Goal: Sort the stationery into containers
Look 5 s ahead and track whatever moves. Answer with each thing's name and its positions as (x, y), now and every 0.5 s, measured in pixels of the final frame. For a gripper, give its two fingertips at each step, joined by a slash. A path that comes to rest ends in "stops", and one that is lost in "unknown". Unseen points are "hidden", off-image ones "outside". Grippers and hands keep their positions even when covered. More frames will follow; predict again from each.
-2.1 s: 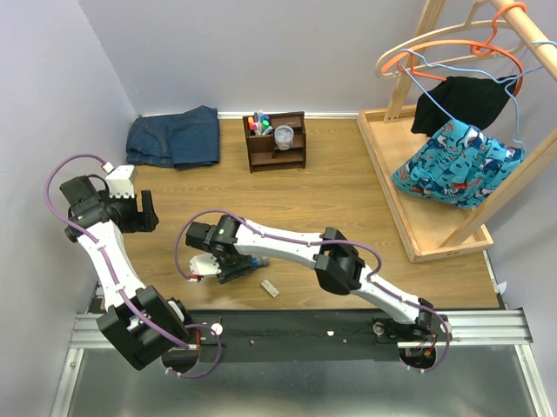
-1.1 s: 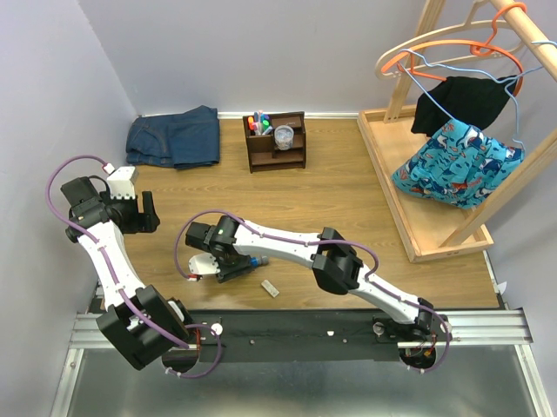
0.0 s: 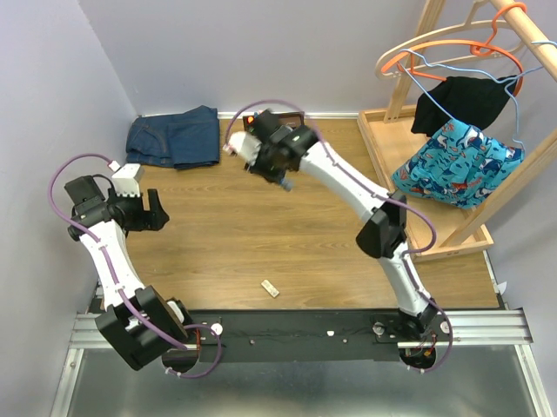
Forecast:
blue and grey glue stick: (284, 182) (295, 152) (303, 127) (299, 121) (298, 125) (298, 130) (297, 134) stops
robot's left gripper: (144, 215)/(168, 216) (178, 196)/(197, 204) (174, 183)/(191, 185) (165, 177)/(184, 179) (163, 185)/(183, 187) (164, 188)/(184, 190) (168, 189)/(187, 191) (170, 189)/(189, 191) (171, 189)/(190, 191) (175, 176)/(194, 180) (170, 189)/(193, 192)
robot's right gripper: (267, 182)/(270, 174) (288, 131)/(294, 125) (294, 111)/(300, 106) (295, 114)/(300, 108) (293, 119)/(298, 113) (292, 124)/(297, 118) (291, 131)/(296, 124) (291, 131)/(297, 125) (292, 131)/(303, 120) (297, 145)/(309, 131) (281, 246)/(292, 235)

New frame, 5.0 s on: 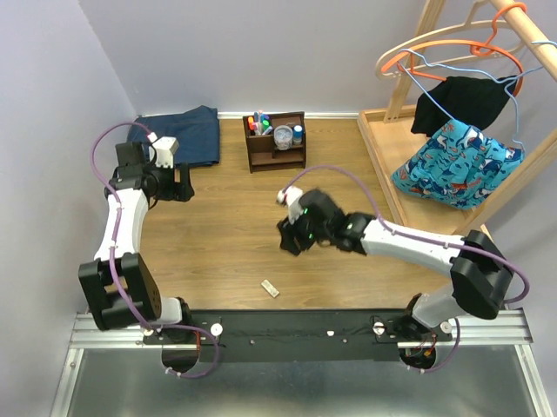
small white eraser: (271, 288) (271, 288) hidden hidden hidden (271, 288) (271, 288) (272, 272) (275, 231) (276, 193) hidden
robot's left gripper: (170, 189)/(193, 192) (155, 189)/(181, 191) (154, 199)/(182, 199) (154, 202)/(181, 202) (154, 202)/(181, 202) (156, 203)/(183, 202) (156, 202)/(183, 202) (157, 202)/(183, 202) (157, 190)/(183, 191) (167, 181)/(191, 180) (139, 168)/(162, 164)
robot's right gripper: (281, 247)/(292, 235) (276, 286)/(284, 276) (268, 295)/(278, 286) (272, 294)/(281, 285) (267, 292)/(274, 285) (271, 293)/(278, 286) (274, 293)/(280, 287) (276, 291)/(280, 287) (275, 245)/(279, 242) (278, 192)/(283, 190) (287, 163)/(292, 161)

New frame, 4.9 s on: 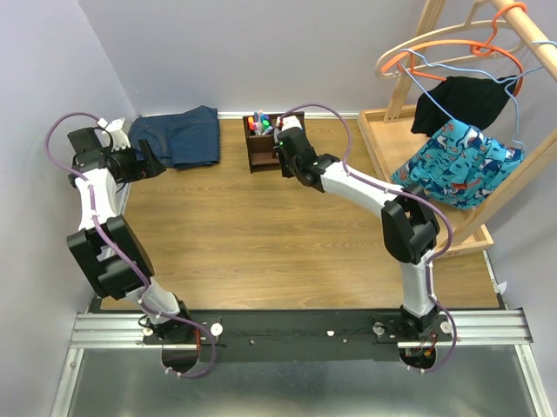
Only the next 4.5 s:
robot's left gripper: (140, 172)/(163, 167) (139, 154)/(162, 152) (146, 151)/(169, 148) (148, 152)/(170, 149) (150, 153)/(172, 149) (151, 153)/(173, 150) (152, 155)/(174, 152) (156, 156)/(177, 153) (192, 155)/(214, 157) (198, 174)/(224, 182)
robot's right gripper: (283, 166)/(288, 165) (292, 164)/(297, 164) (295, 164)/(300, 163) (292, 160)/(297, 160) (291, 159)/(296, 158) (291, 157)/(296, 157) (288, 157)/(298, 156) (297, 169)/(309, 168) (308, 194)/(334, 187) (328, 198)/(356, 188)

